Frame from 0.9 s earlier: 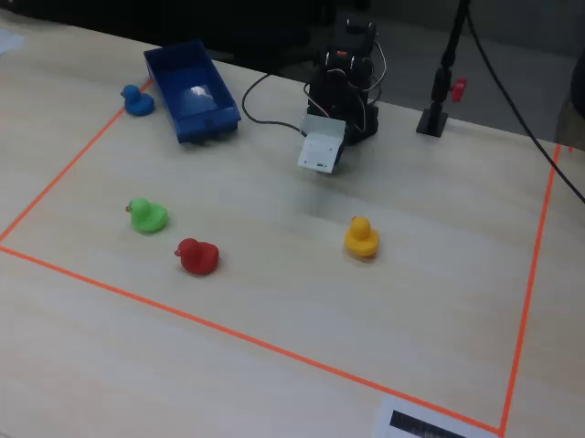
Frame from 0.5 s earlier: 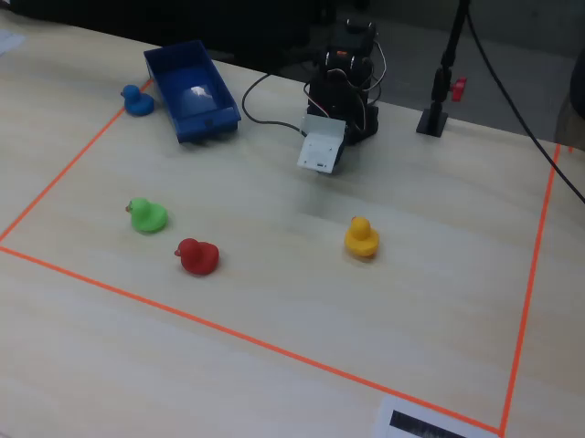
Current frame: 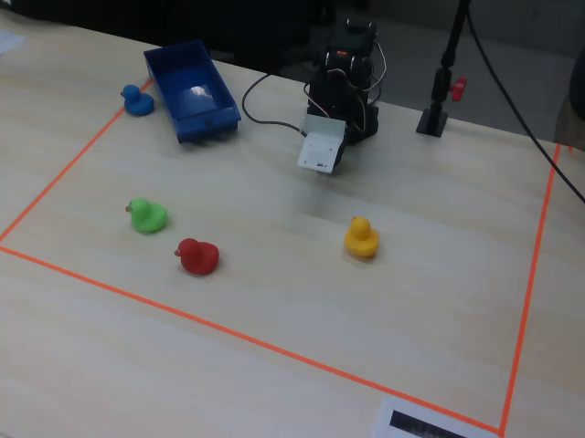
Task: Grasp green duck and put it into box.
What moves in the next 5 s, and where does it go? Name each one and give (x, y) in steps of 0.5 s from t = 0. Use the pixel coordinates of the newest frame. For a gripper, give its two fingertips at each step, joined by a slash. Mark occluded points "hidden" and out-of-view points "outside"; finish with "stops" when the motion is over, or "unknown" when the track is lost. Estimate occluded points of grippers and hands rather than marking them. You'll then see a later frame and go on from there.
green duck: (147, 215) (147, 215) (147, 215) (147, 215) (147, 215) (147, 215) (147, 215) (147, 216) (146, 215) (145, 212) (144, 196)
gripper: (322, 173)/(323, 173) (322, 173)/(323, 173) (322, 173)/(323, 173) (321, 175)/(321, 175) (280, 184)/(280, 184) (129, 157)/(135, 161) (119, 184)/(127, 202) (125, 210)/(137, 228) (129, 217)/(142, 236) (127, 216)/(136, 228) (126, 204)/(129, 208)

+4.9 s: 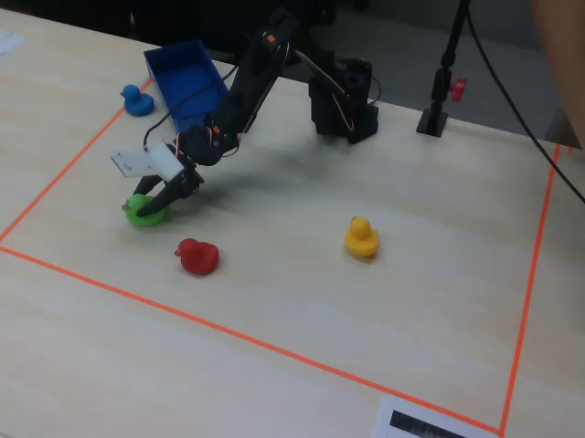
green duck: (144, 211) (141, 136) (196, 58) (186, 68) (179, 70) (171, 72) (168, 73) (170, 73) stops
gripper: (128, 210)/(131, 214) (128, 133)/(129, 136) (189, 59)/(188, 61) (181, 69)/(180, 71) (189, 71)/(188, 74) (188, 74)/(186, 84) (155, 79)/(155, 81) (266, 178)/(266, 178) (318, 179)/(318, 179) (320, 174)/(320, 174) (320, 173)/(324, 174)

